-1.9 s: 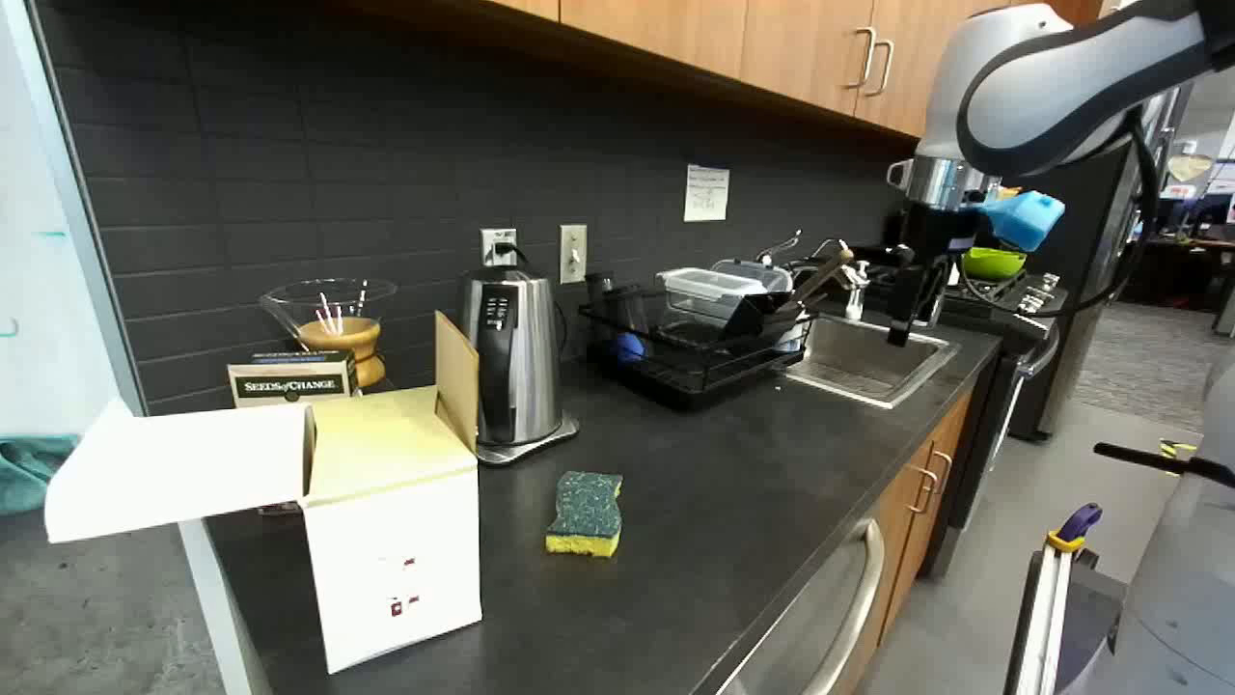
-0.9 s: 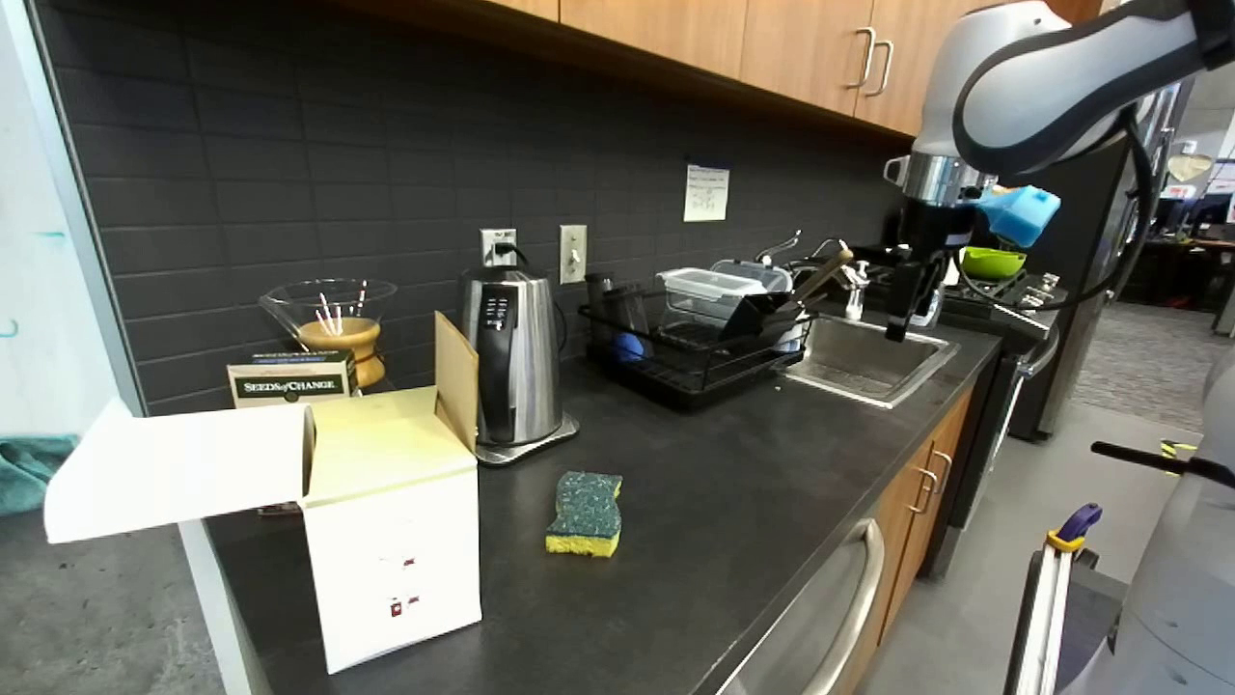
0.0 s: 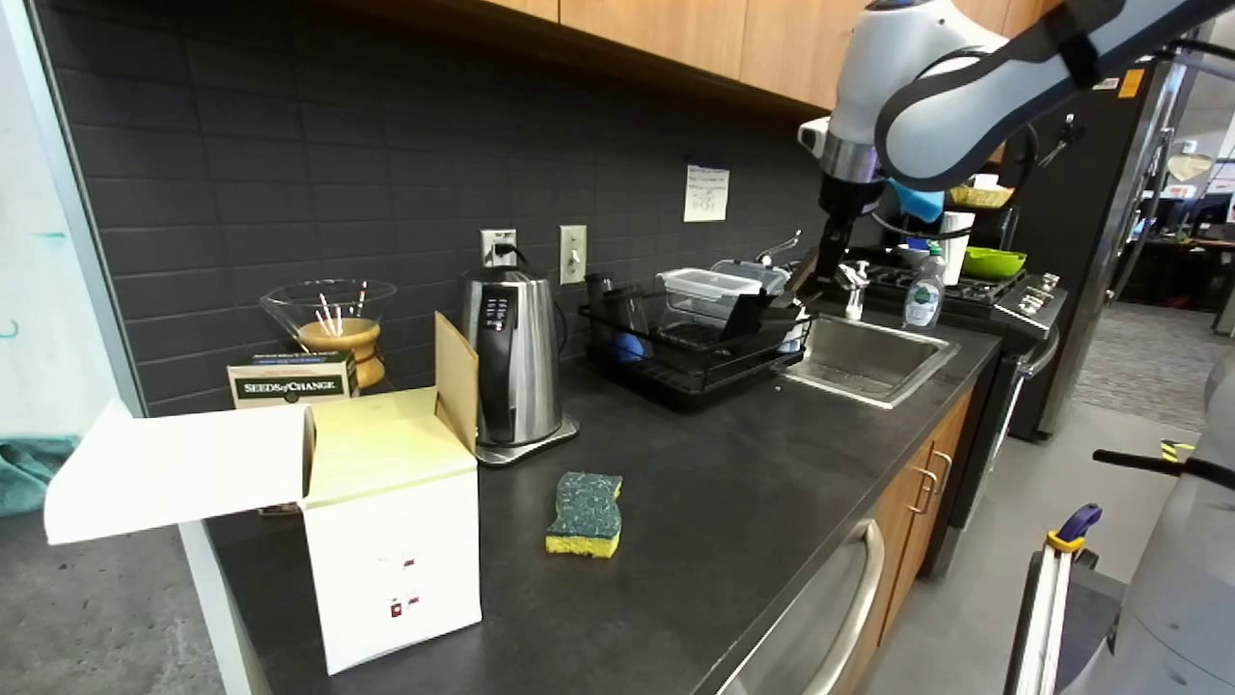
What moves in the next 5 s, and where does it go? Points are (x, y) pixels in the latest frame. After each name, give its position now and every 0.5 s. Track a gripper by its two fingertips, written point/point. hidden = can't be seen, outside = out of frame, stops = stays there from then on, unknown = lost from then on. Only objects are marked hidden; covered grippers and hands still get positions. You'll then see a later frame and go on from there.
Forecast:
robot gripper: (816, 295)/(836, 286) (795, 286)/(808, 277) (797, 288)/(803, 276) (777, 286)/(781, 272) (737, 287)/(747, 272) (704, 299)/(713, 282) (677, 319)/(679, 298) (650, 338)/(645, 314) (604, 404)/(596, 361) (546, 450)/(538, 388) (473, 471)/(464, 392)

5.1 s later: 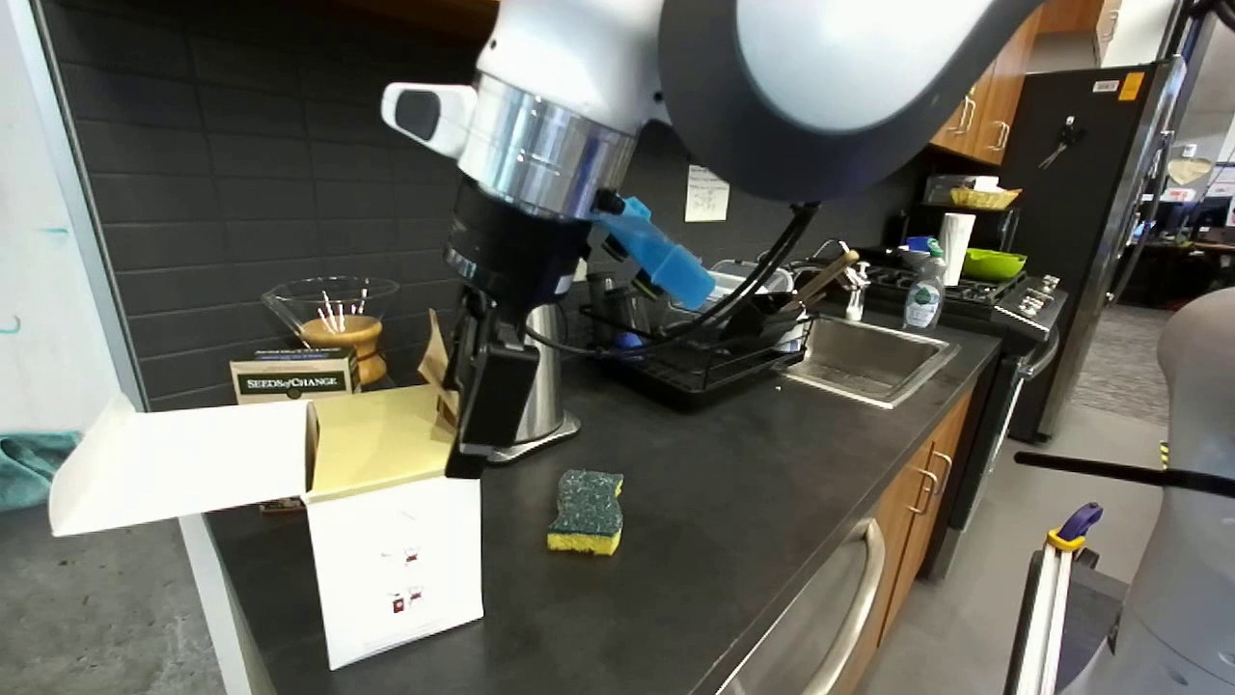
robot gripper: (463, 473)/(453, 392) (409, 506)/(396, 405) (402, 543)/(380, 439) (346, 543)/(333, 439) (272, 559)/(268, 450) (222, 587)/(223, 473) (193, 599)/(196, 487) (192, 603)/(197, 492) (222, 596)/(230, 487) (251, 589)/(260, 483) (252, 587)/(261, 485)

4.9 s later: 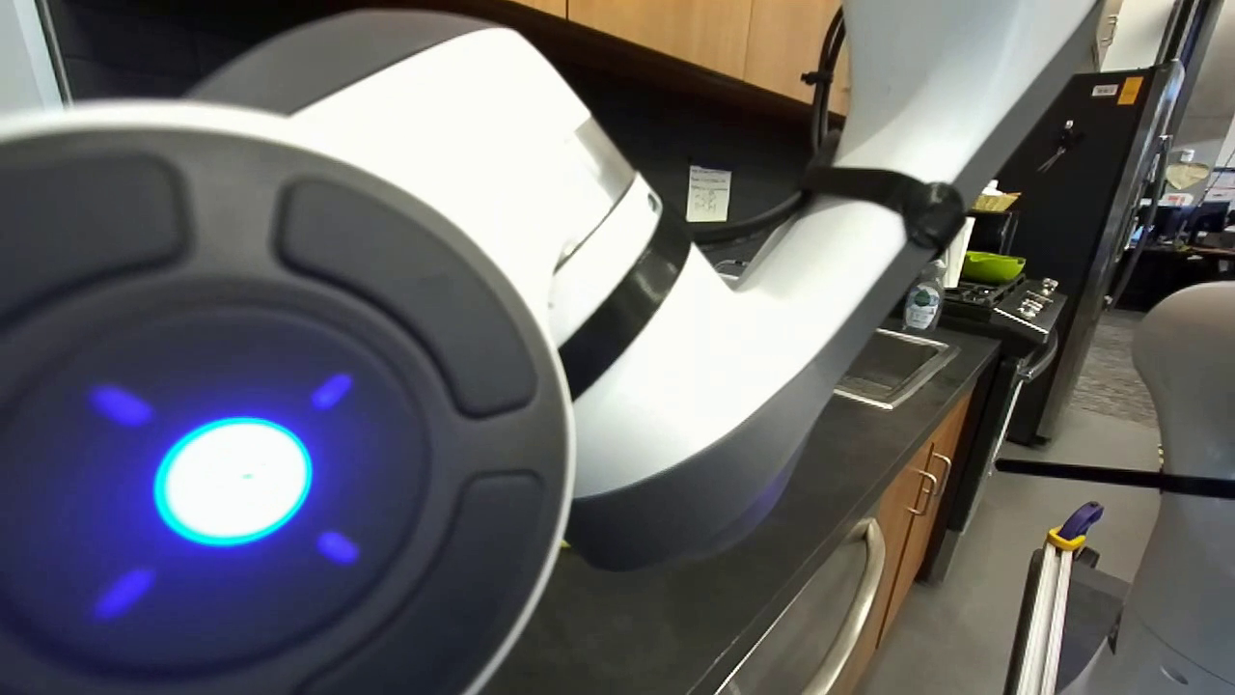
white cardboard box: hidden hidden (382, 504) (386, 502) (443, 485) (458, 480) stops
robot gripper: (251, 589)/(260, 486) (256, 574)/(266, 475) (267, 551)/(275, 454) (306, 530)/(308, 441) (349, 510)/(344, 430) (361, 516)/(357, 436) (340, 537)/(342, 453) (320, 558)/(327, 470) (325, 567)/(333, 478) (319, 586)/(328, 491) (316, 593)/(326, 495)

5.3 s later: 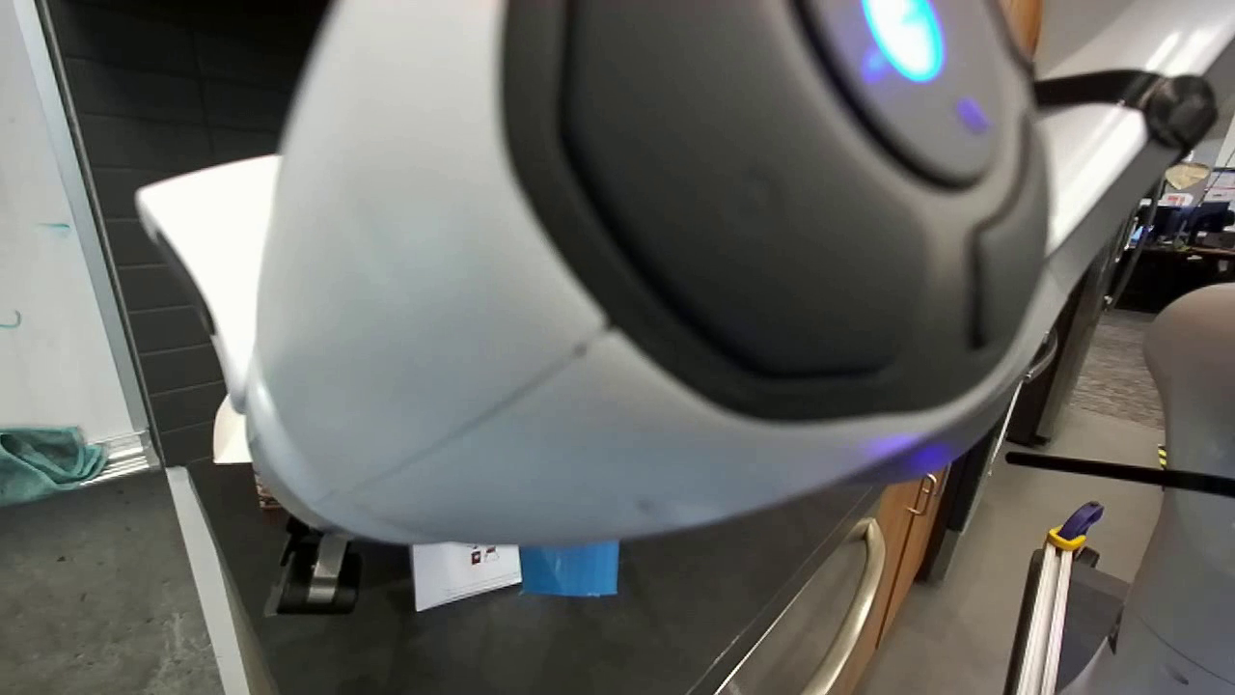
robot gripper: (318, 589)/(328, 492) (339, 584)/(346, 490) (360, 580)/(364, 489) (362, 583)/(367, 492) (342, 588)/(352, 494) (281, 590)/(303, 488) (255, 620)/(283, 503) (254, 629)/(282, 509) (271, 635)/(292, 518) (283, 642)/(300, 526) (304, 635)/(319, 525)

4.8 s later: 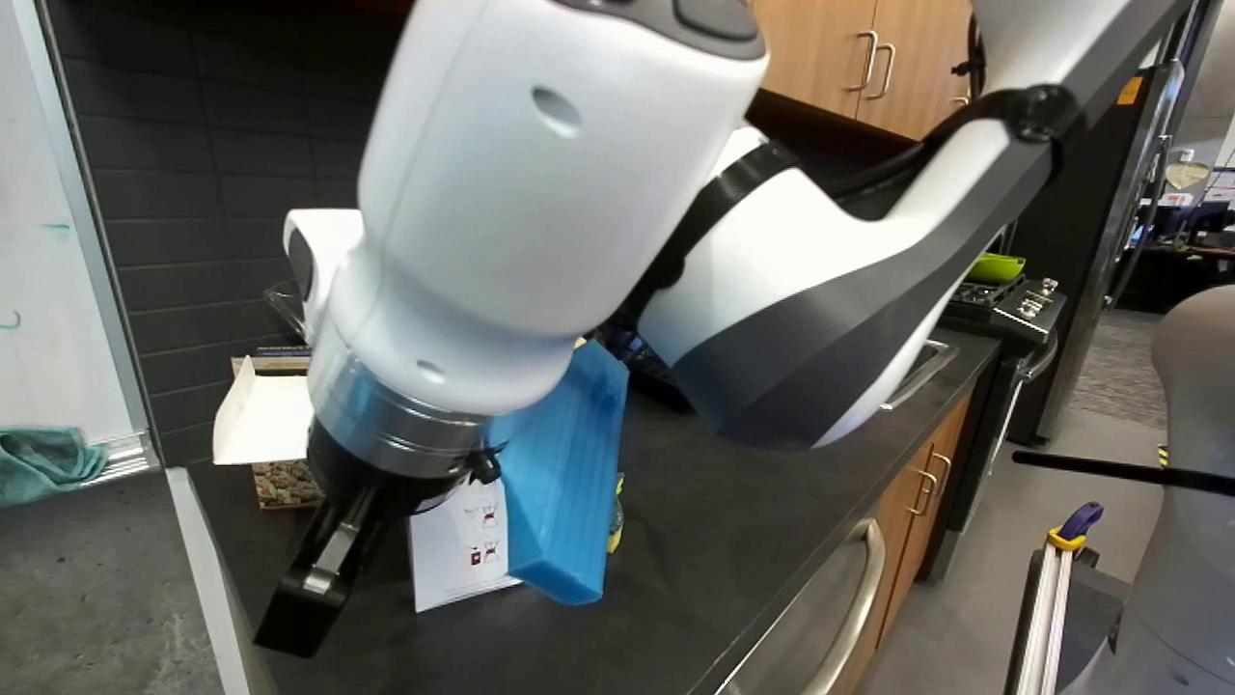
robot gripper: (286, 647)/(303, 531) (333, 618)/(343, 516) (325, 617)/(336, 517) (312, 619)/(324, 520) (283, 633)/(299, 528) (307, 631)/(313, 534) (316, 572)/(323, 487) (329, 507)/(336, 436) (345, 423)/(353, 373) (364, 331)/(375, 314) (377, 267)/(397, 276)

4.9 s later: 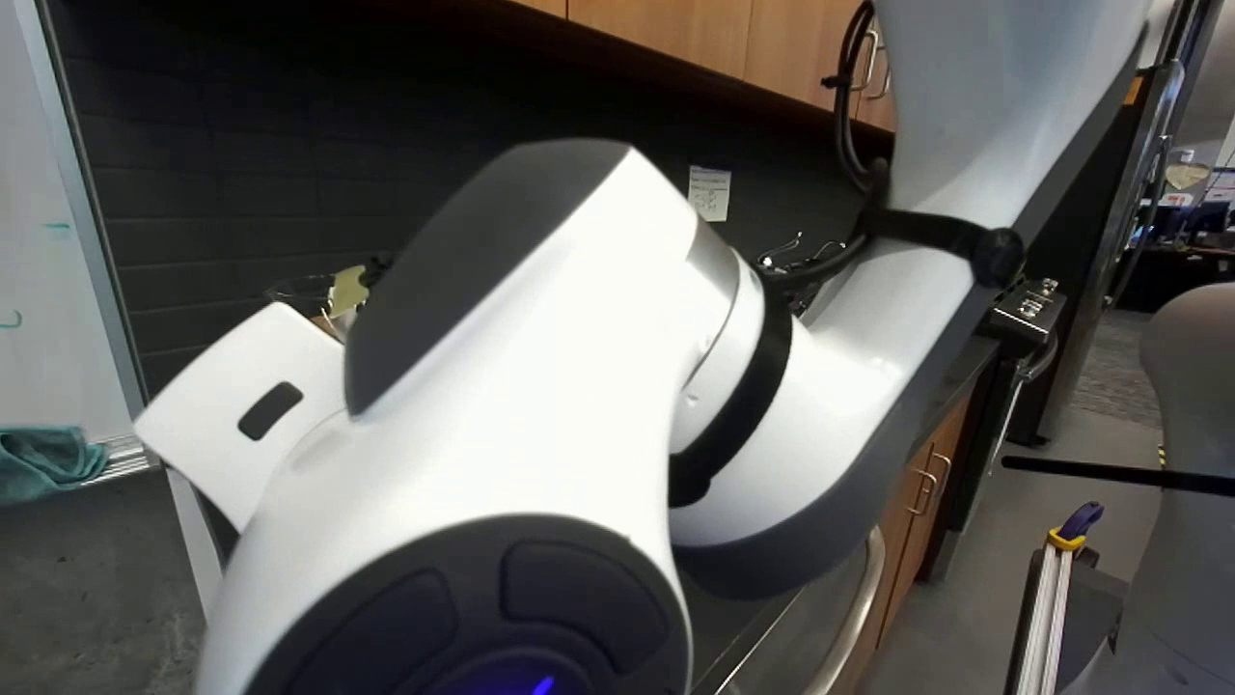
robot gripper: (376, 268)/(396, 276) (384, 259)/(405, 272) (382, 265)/(405, 274) (382, 266)/(407, 274) (393, 256)/(416, 267) (396, 244)/(419, 259) (402, 235)/(427, 251) (420, 227)/(443, 245) (439, 224)/(460, 243) (457, 221)/(477, 242) (477, 220)/(496, 243)

